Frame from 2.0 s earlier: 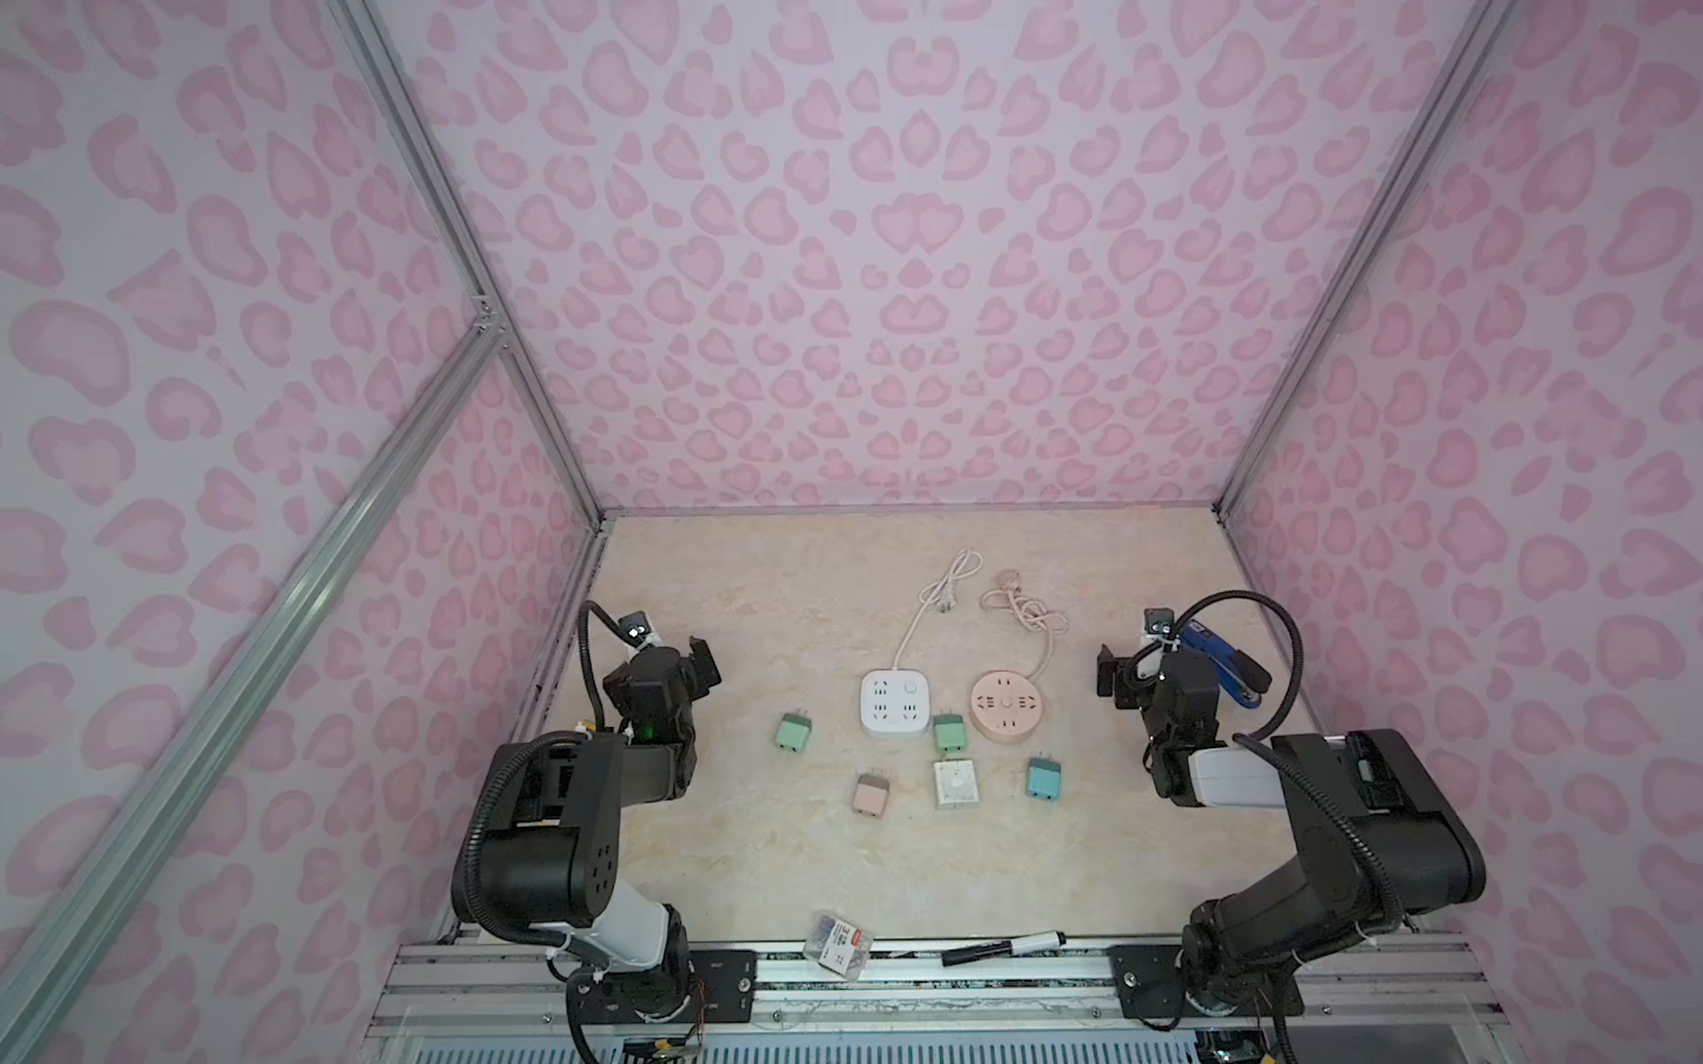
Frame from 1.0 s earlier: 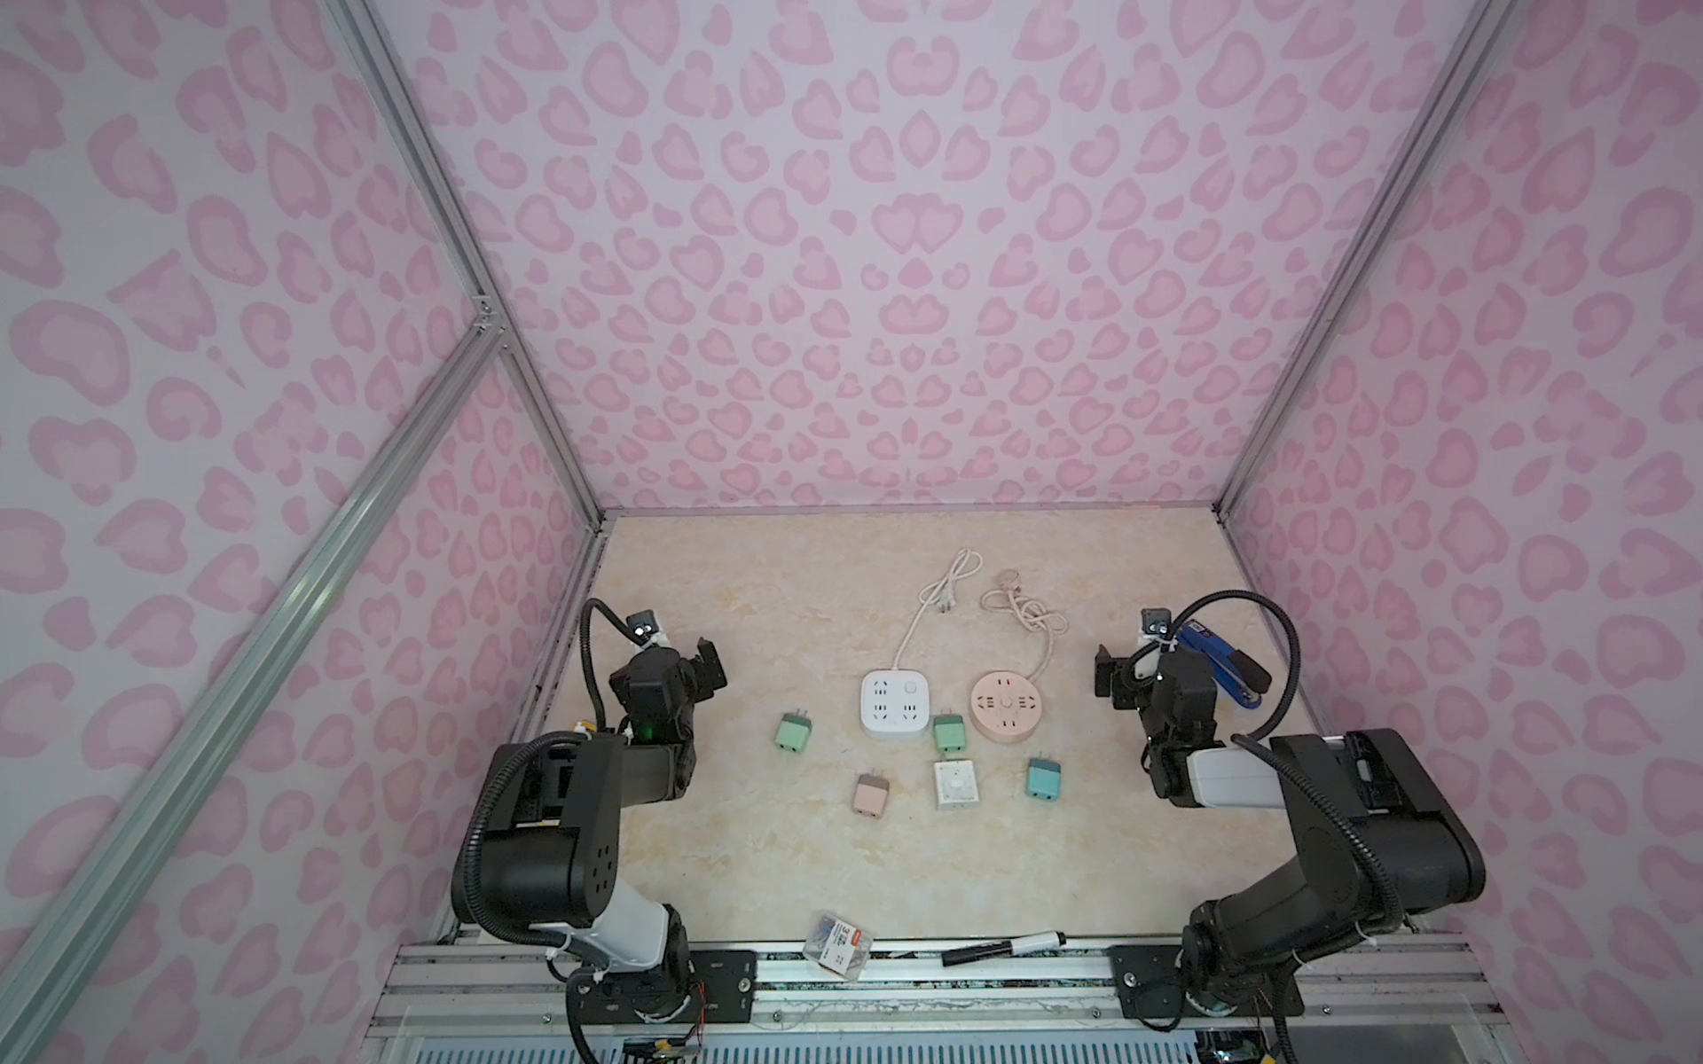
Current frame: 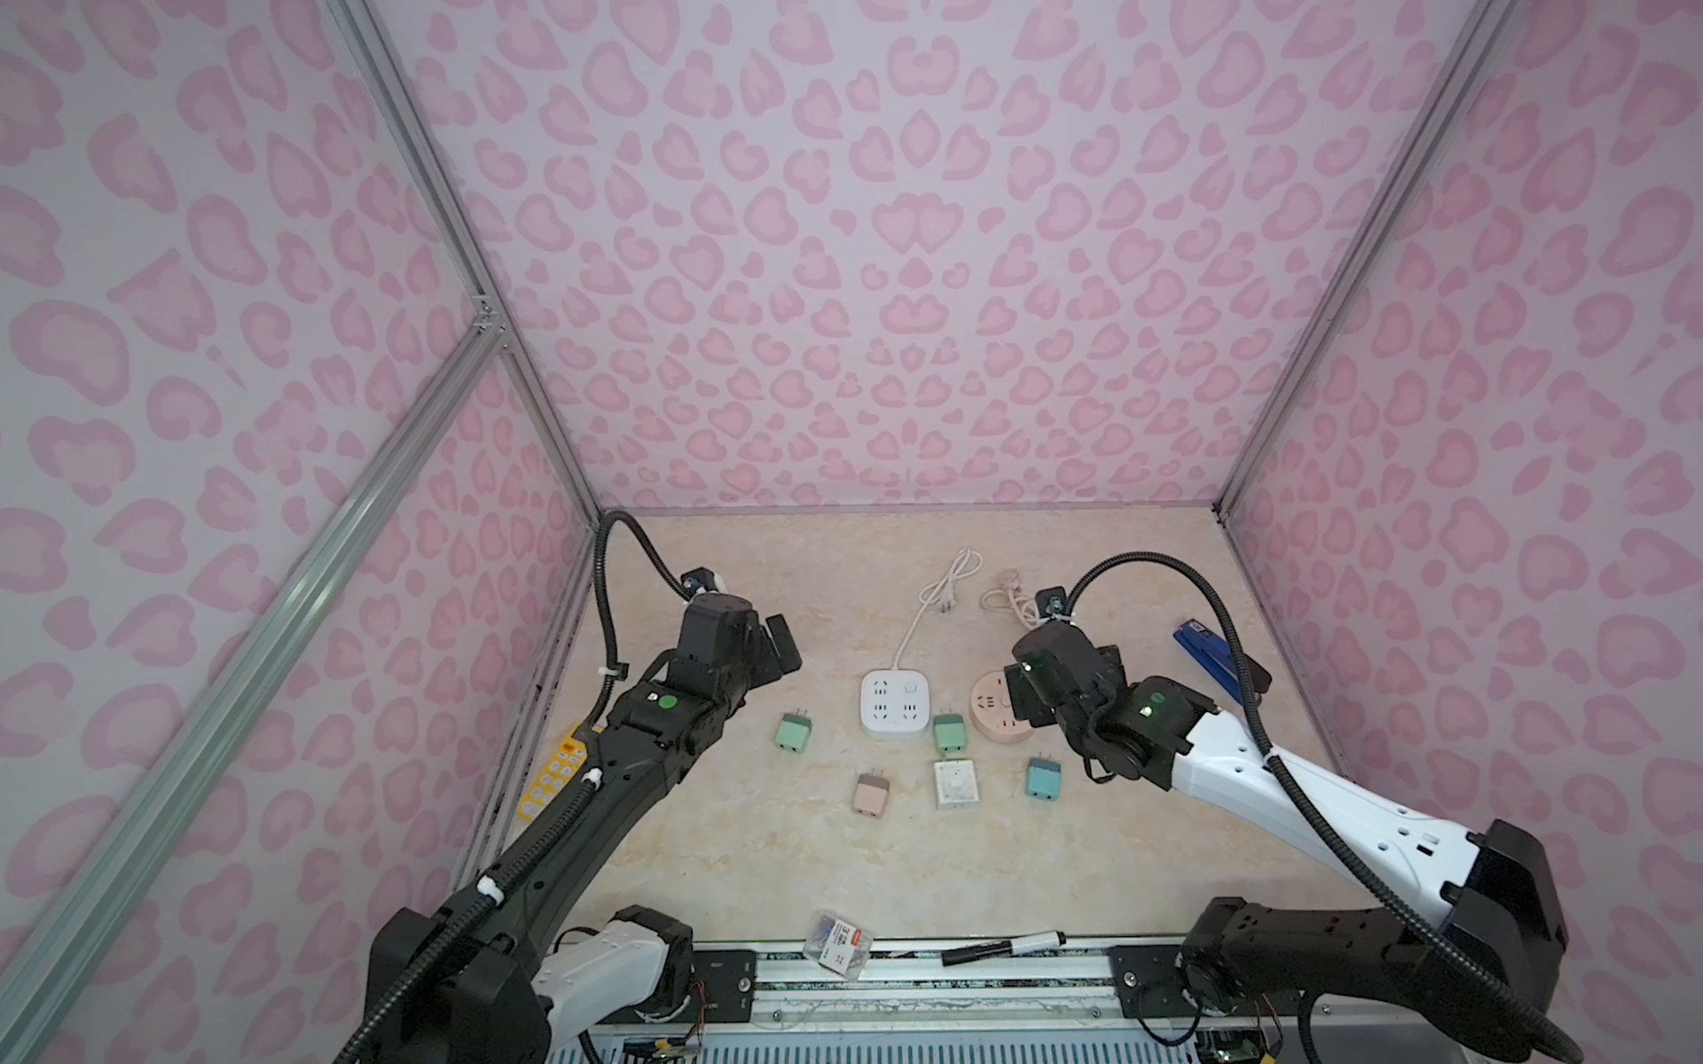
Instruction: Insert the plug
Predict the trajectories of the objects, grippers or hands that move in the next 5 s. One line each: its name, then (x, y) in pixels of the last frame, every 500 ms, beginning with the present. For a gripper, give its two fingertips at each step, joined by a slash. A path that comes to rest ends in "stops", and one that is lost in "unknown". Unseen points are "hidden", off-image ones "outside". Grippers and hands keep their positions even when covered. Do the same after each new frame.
teal plug adapter: (1043, 779) (1043, 779) (1043, 779) hidden hidden hidden hidden (982, 761) (960, 761) (950, 748) (948, 747)
robot's left gripper: (718, 652)/(783, 628) (777, 676)/(844, 664) (797, 679)/(862, 668) (804, 684)/(868, 672) (809, 687)/(871, 675) (814, 689)/(875, 678) (820, 693)/(876, 683) (867, 731)/(913, 726) (896, 738)/(932, 733) (913, 747)/(941, 740) (932, 751)/(951, 745)
robot's right gripper: (1022, 671)/(1087, 658) (1032, 748)/(1084, 742) (1036, 765)/(1081, 765) (1029, 776)/(1069, 777) (1030, 780)/(1063, 781) (1029, 782)/(1058, 783) (1029, 781)/(1054, 781) (992, 766)/(1014, 756) (954, 777)/(972, 760) (941, 771)/(958, 751) (936, 764)/(953, 743)

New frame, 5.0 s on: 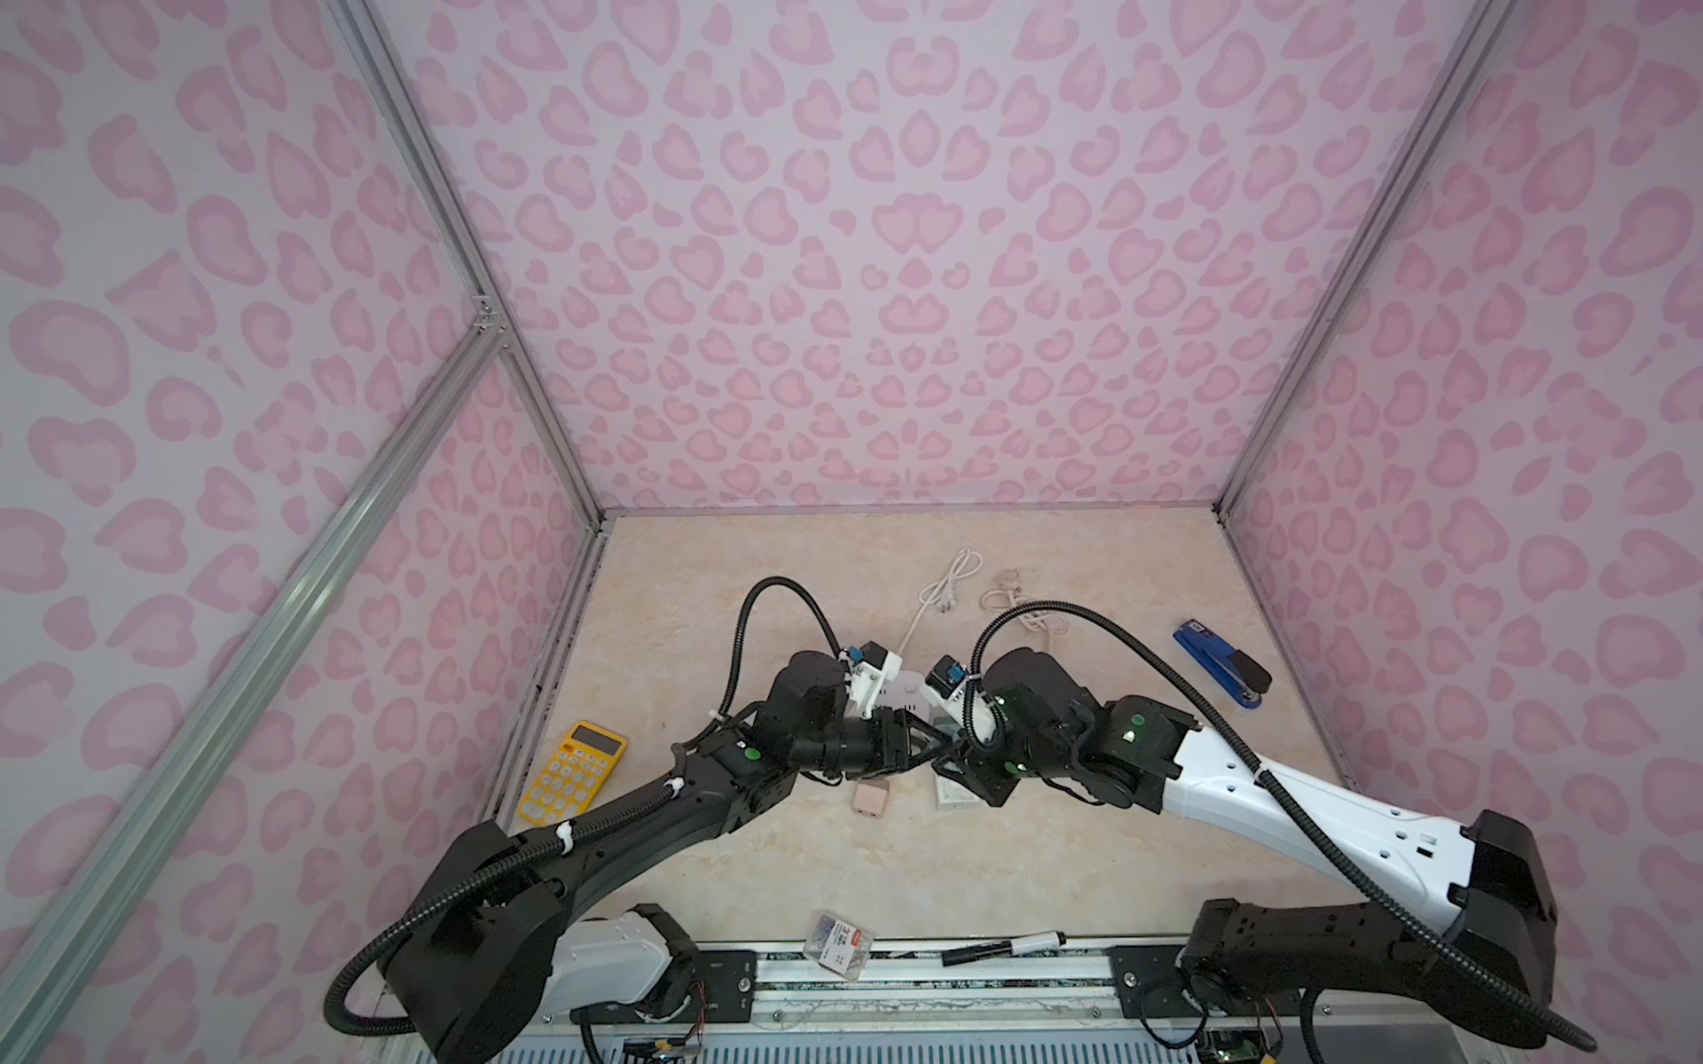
teal plug adapter: (947, 747) (948, 741) (948, 710) (955, 669) (972, 653) (974, 652) (974, 652) (968, 656) (991, 623) (1003, 622) (1015, 643)
robot's left gripper: (933, 751)/(951, 746) (943, 747)/(951, 744) (925, 699)/(935, 692) (945, 672)/(945, 656) (963, 661)/(961, 645) (966, 660)/(964, 644) (967, 660)/(965, 644) (968, 666)/(965, 641) (885, 635)/(903, 584) (772, 692)/(835, 668) (798, 696)/(863, 682)
robot's right gripper: (937, 765)/(953, 744) (938, 765)/(957, 742) (967, 730)/(1008, 701) (976, 697)/(1008, 668) (974, 675)/(1001, 649) (970, 669)/(992, 646) (968, 664)/(984, 645) (971, 661)/(981, 652) (993, 635)/(1009, 627) (1007, 621)/(1028, 618) (1010, 639)/(1031, 636)

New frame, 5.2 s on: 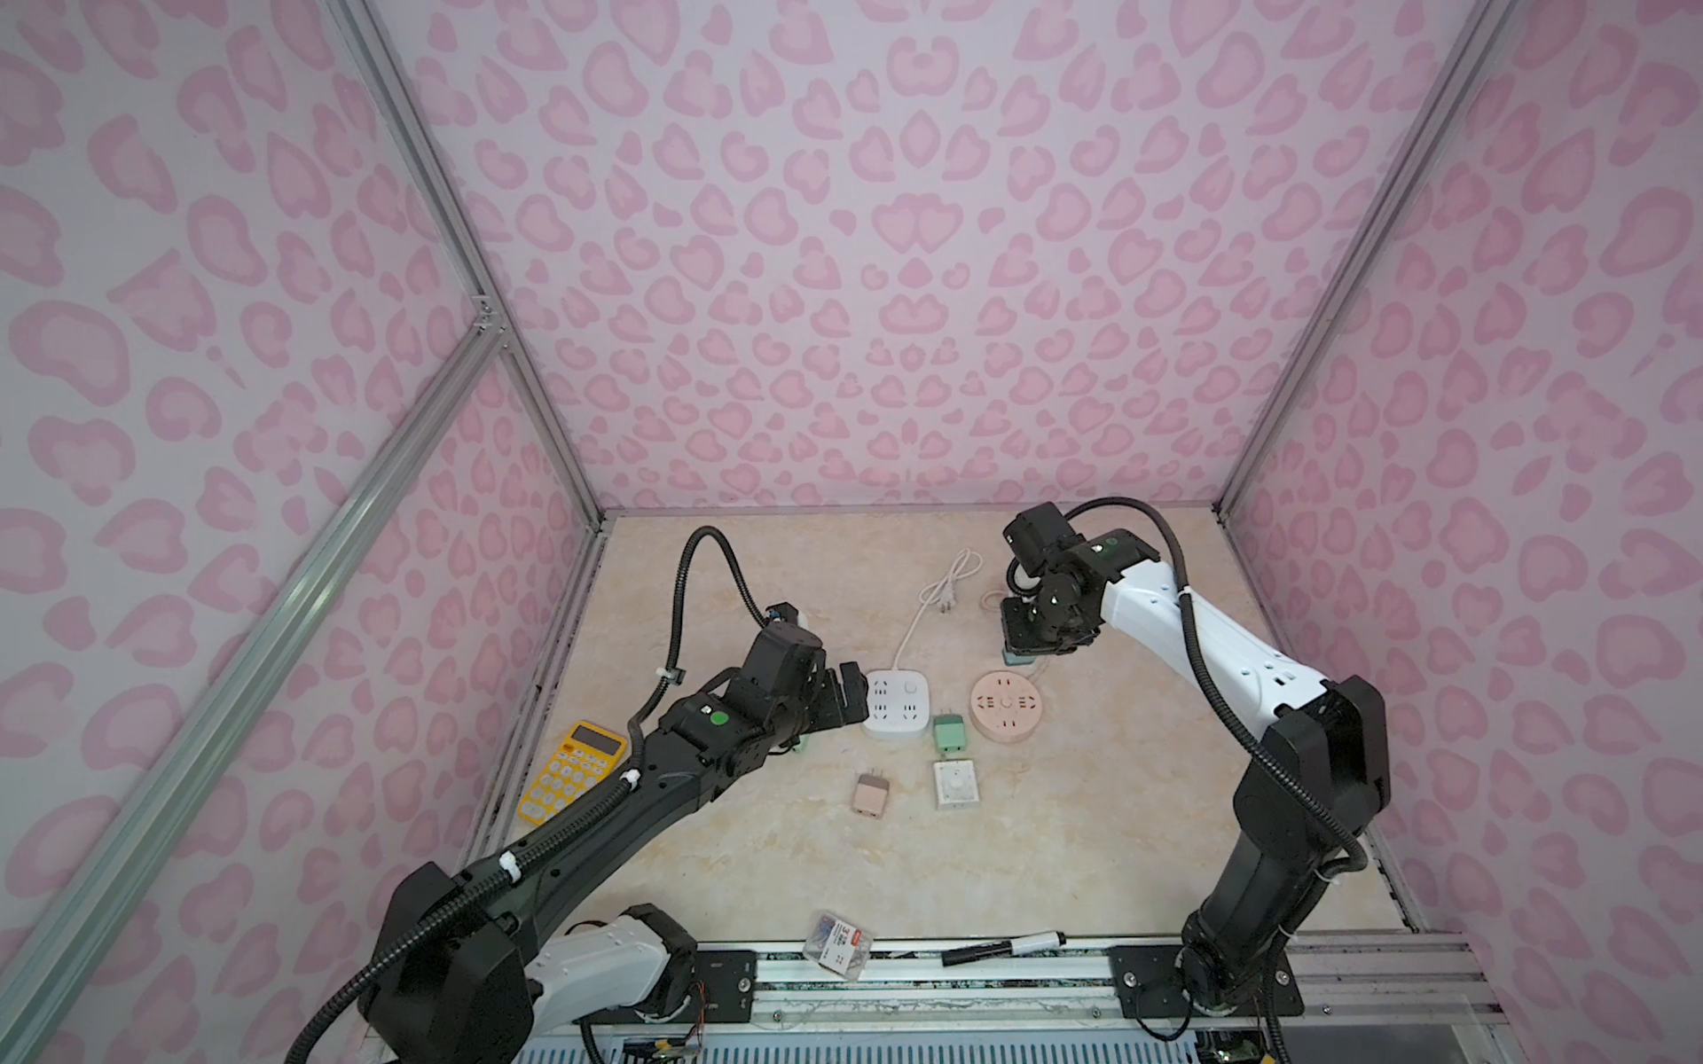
robot's right gripper: (1014, 646)/(1034, 644) (1004, 655)/(1024, 655) (1000, 657)/(1020, 656) (997, 660)/(1016, 660) (1002, 669)/(1022, 668) (1000, 674)/(1019, 672) (998, 679)/(1018, 677) (978, 688)/(1024, 685) (988, 676)/(1038, 672) (954, 711)/(997, 703) (941, 730)/(978, 723)

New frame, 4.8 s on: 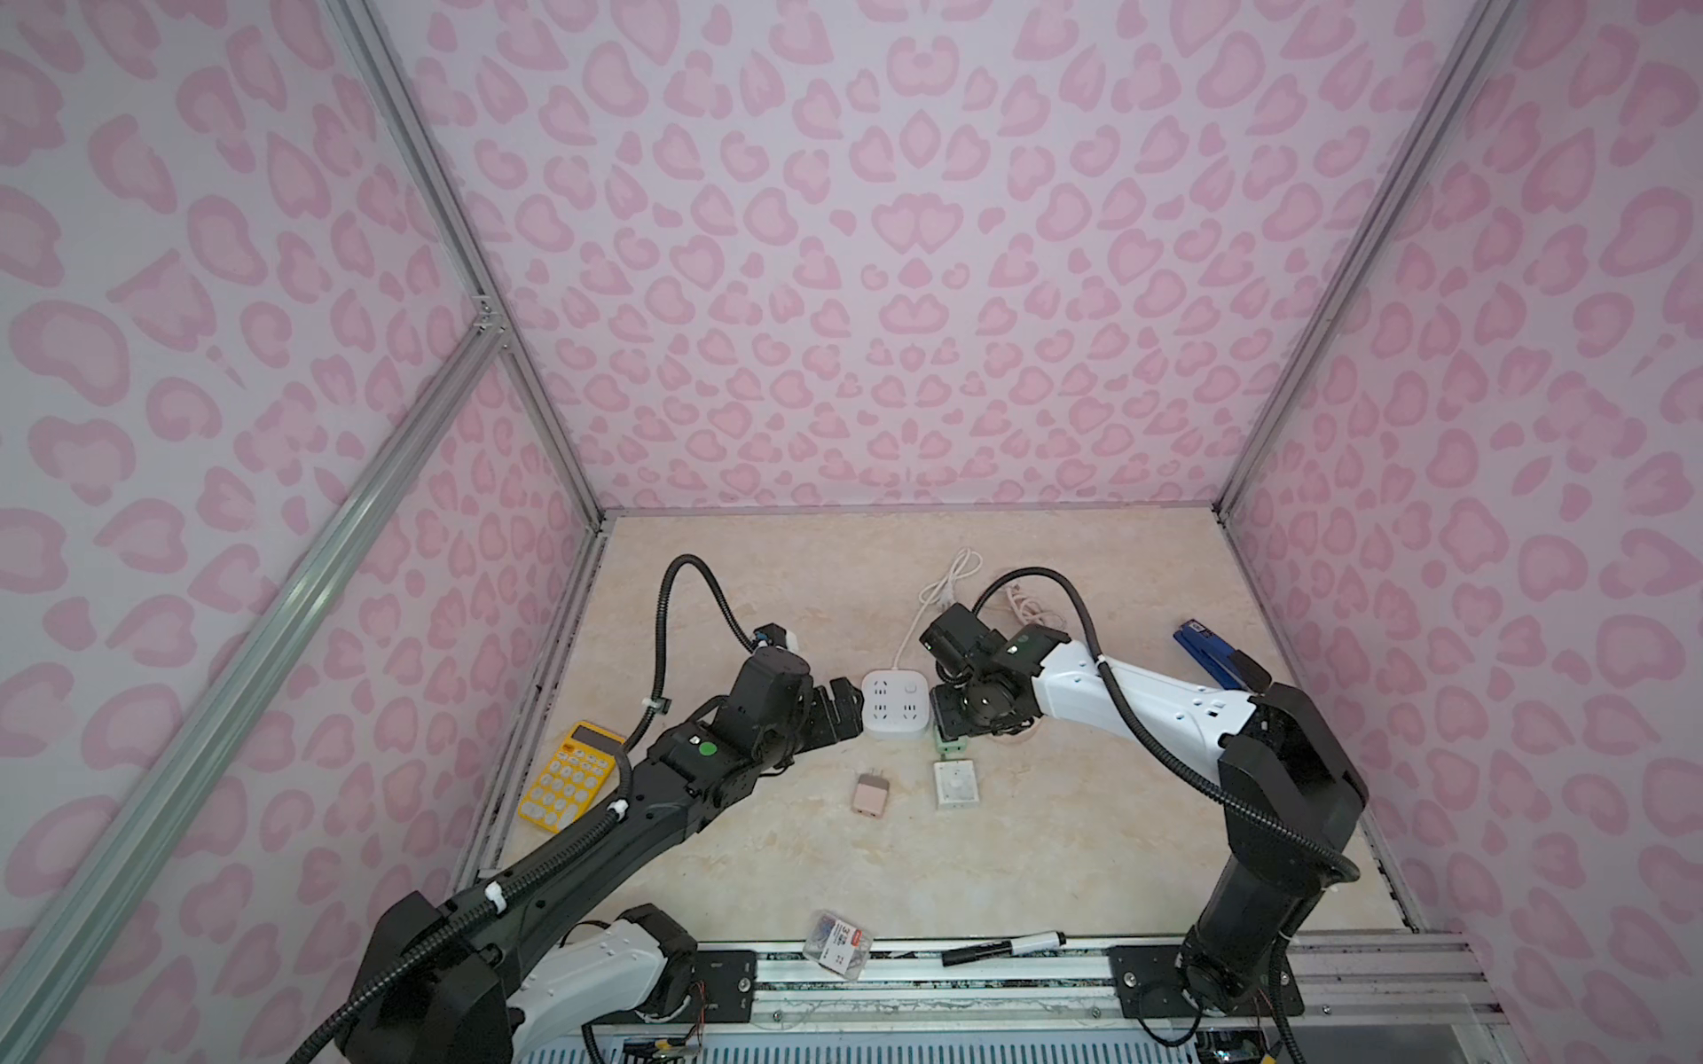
robot's left gripper: (800, 713)/(860, 696) (797, 720)/(858, 703) (797, 722)/(857, 705) (796, 724)/(857, 707) (803, 728)/(865, 711) (864, 730)/(910, 712) (874, 739)/(913, 721) (895, 743)/(927, 727) (915, 743)/(937, 733) stops
robot's right gripper: (942, 723)/(982, 715) (937, 735)/(972, 728) (932, 744)/(965, 737) (935, 743)/(958, 738) (946, 743)/(967, 735) (935, 766)/(953, 751) (930, 762)/(947, 745) stops

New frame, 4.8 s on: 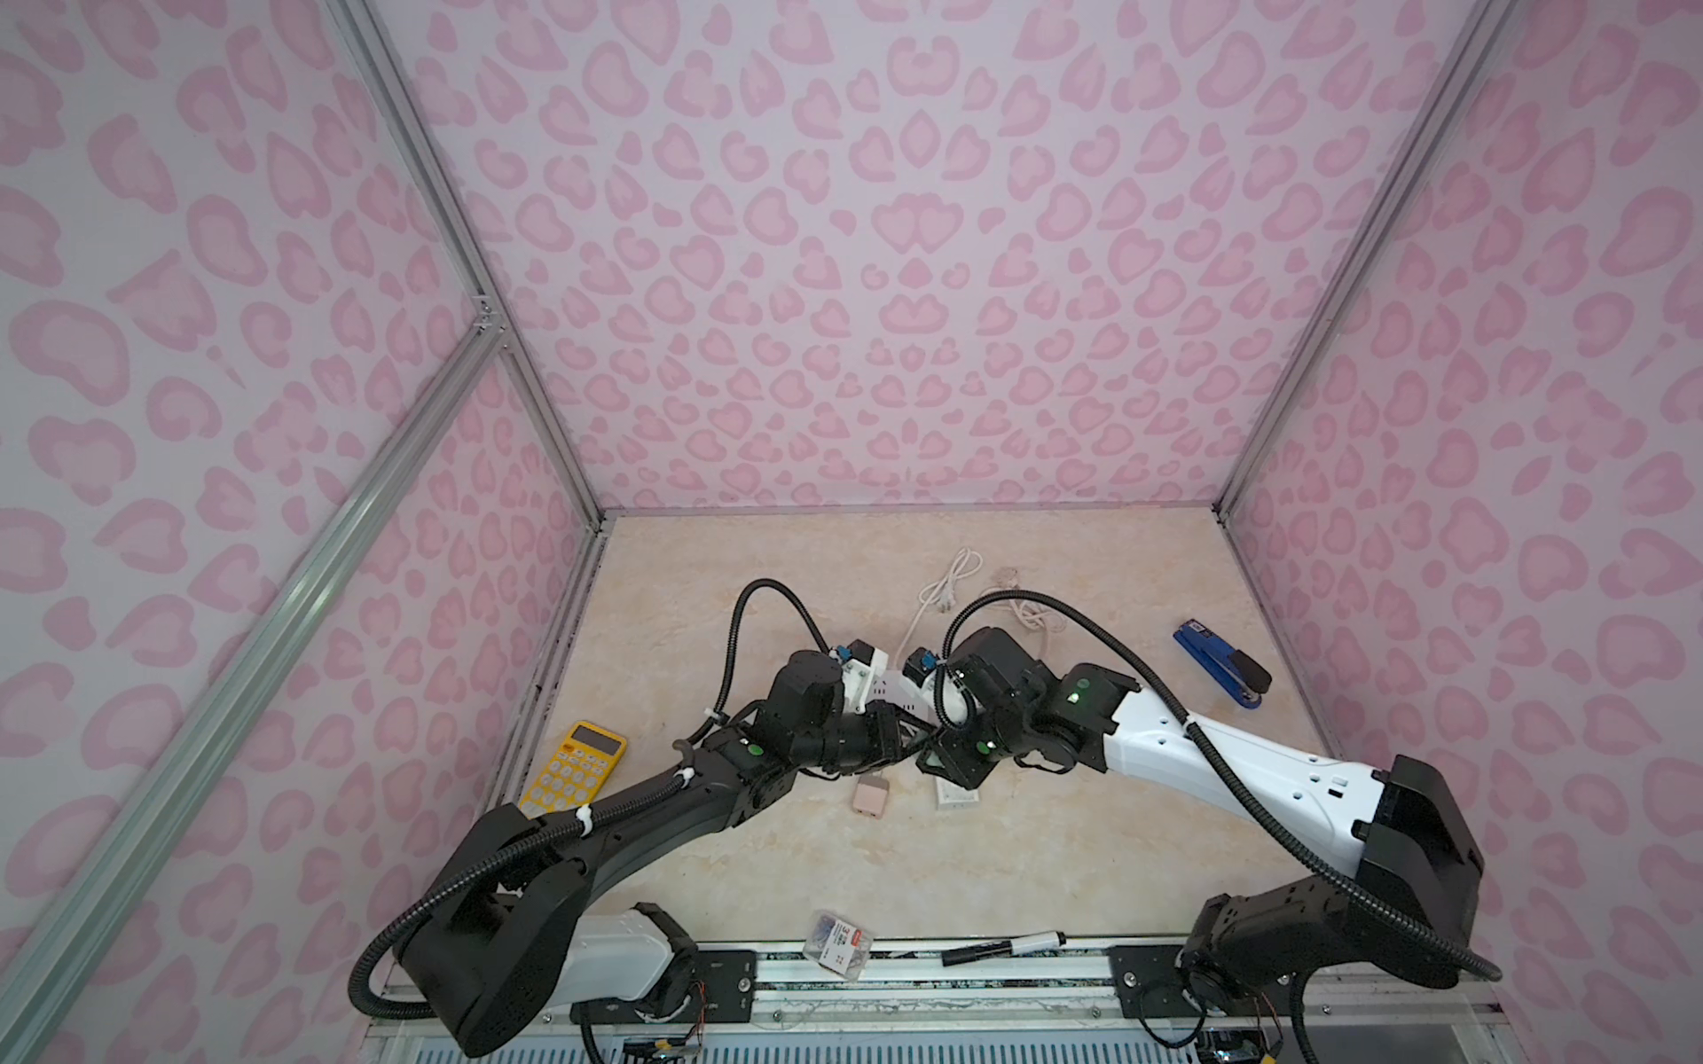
green plug adapter: (926, 745) (926, 742) (921, 724) (950, 668) (971, 638) (978, 637) (979, 634) (976, 635) (997, 643) (1033, 662) (1040, 674)
robot's left gripper: (927, 742)/(938, 737) (925, 739)/(936, 734) (909, 710)/(922, 704) (941, 649)/(948, 640) (964, 633)/(968, 624) (970, 631)/(974, 623) (971, 624)/(973, 615) (972, 621)/(974, 613) (928, 641)/(951, 611) (823, 680)/(885, 668) (819, 688)/(883, 675)
robot's right gripper: (921, 763)/(937, 746) (914, 765)/(941, 736) (948, 728)/(987, 703) (981, 652)/(1006, 652) (978, 644)/(996, 651) (977, 626)/(983, 635) (980, 617)/(981, 625) (980, 617)/(981, 622) (996, 627)/(1002, 632) (1040, 653)/(1052, 653) (1039, 650)/(1051, 650)

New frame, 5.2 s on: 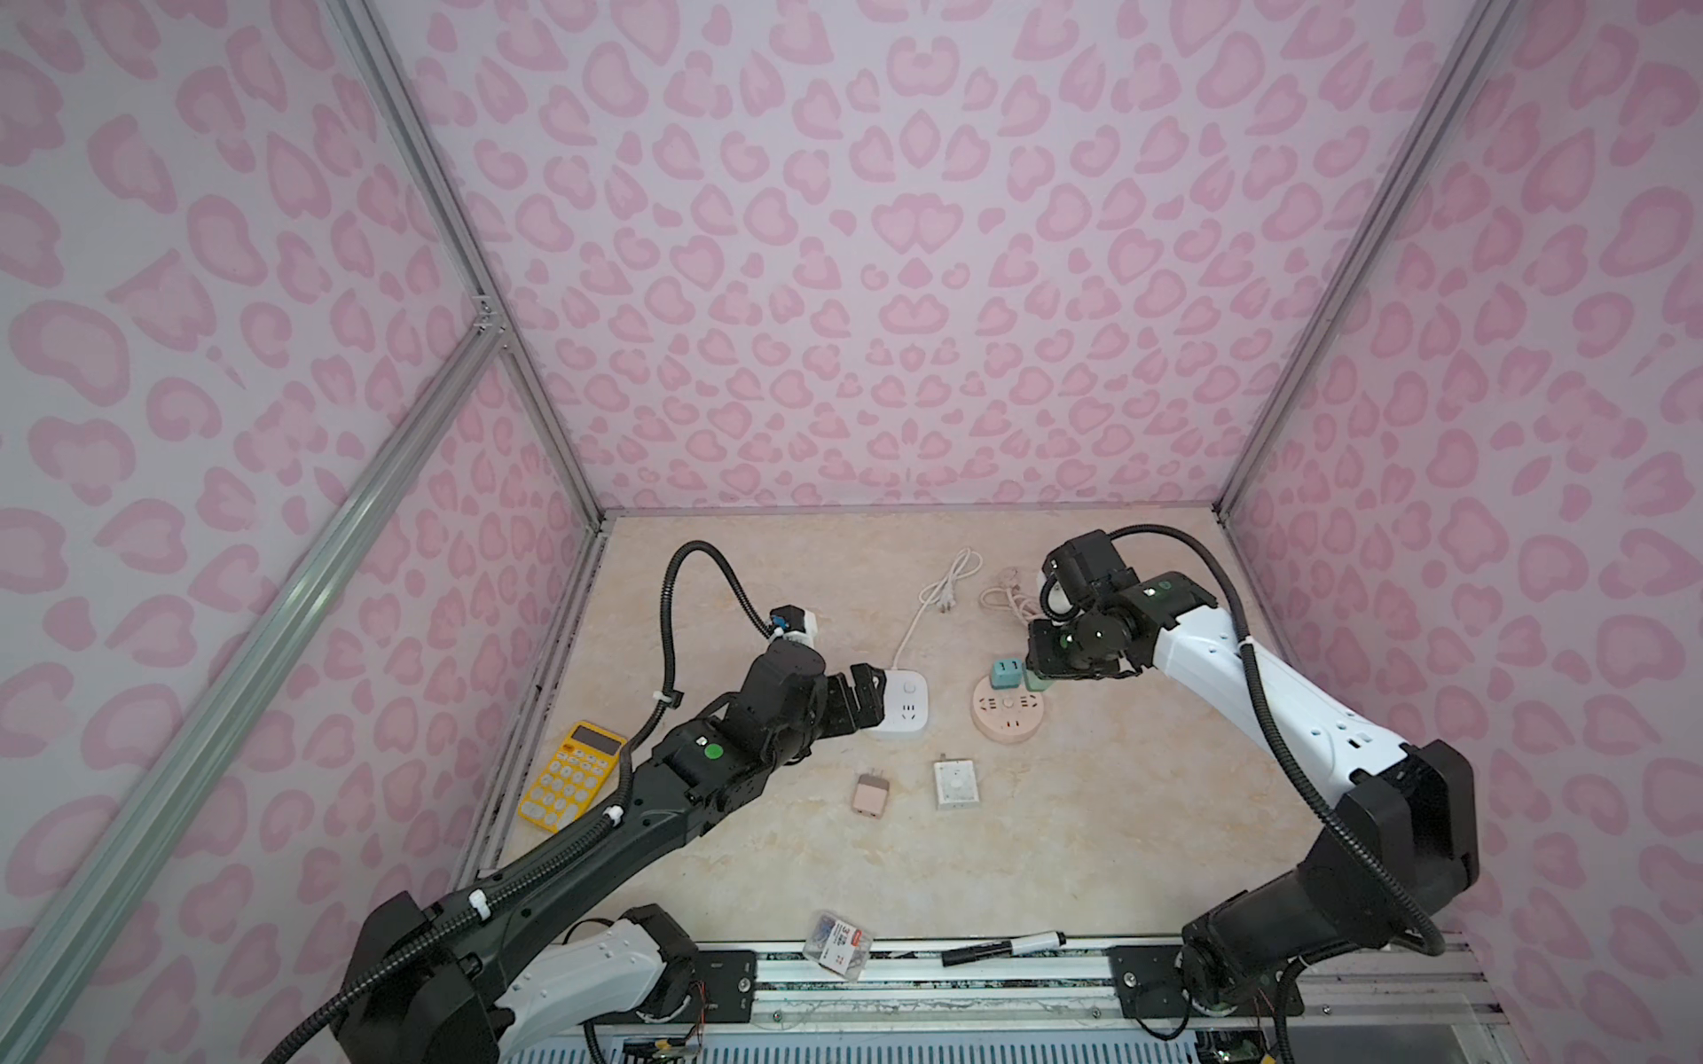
robot's right gripper: (1033, 663)/(1045, 663) (1035, 675)/(1047, 675) (1033, 675)/(1045, 674) (1029, 681)/(1041, 680) (1027, 684)/(1038, 684) (1026, 682)/(1037, 681) (1023, 684)/(1035, 683) (1021, 687)/(1033, 686) (1018, 696)/(1029, 694) (1018, 694)/(1029, 693) (1008, 686)/(1045, 682)

